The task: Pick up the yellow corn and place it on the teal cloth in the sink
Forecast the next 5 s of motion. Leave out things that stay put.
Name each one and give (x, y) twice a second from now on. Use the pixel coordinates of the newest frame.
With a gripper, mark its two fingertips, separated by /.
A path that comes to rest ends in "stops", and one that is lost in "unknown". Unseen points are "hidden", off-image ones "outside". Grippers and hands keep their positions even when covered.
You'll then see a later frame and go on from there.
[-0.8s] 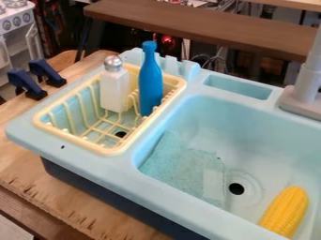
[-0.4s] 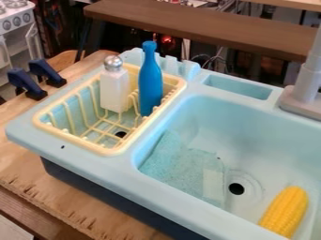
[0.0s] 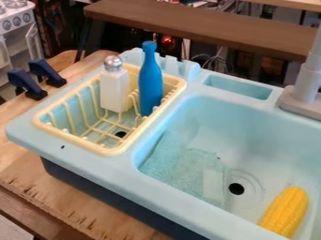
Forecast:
yellow corn: (284, 213) (284, 213) (284, 213) (284, 213) (284, 213) (277, 211) (265, 188) (245, 153) (211, 145) (196, 159) (202, 164)
black robot gripper: outside outside (224, 112)/(256, 133) (248, 165)/(284, 191) (258, 187)/(296, 213) (263, 200)/(299, 224) (258, 180)/(290, 203) (242, 146)/(270, 166) (208, 140)/(233, 156) (194, 154)/(217, 170) (201, 155)/(229, 174)

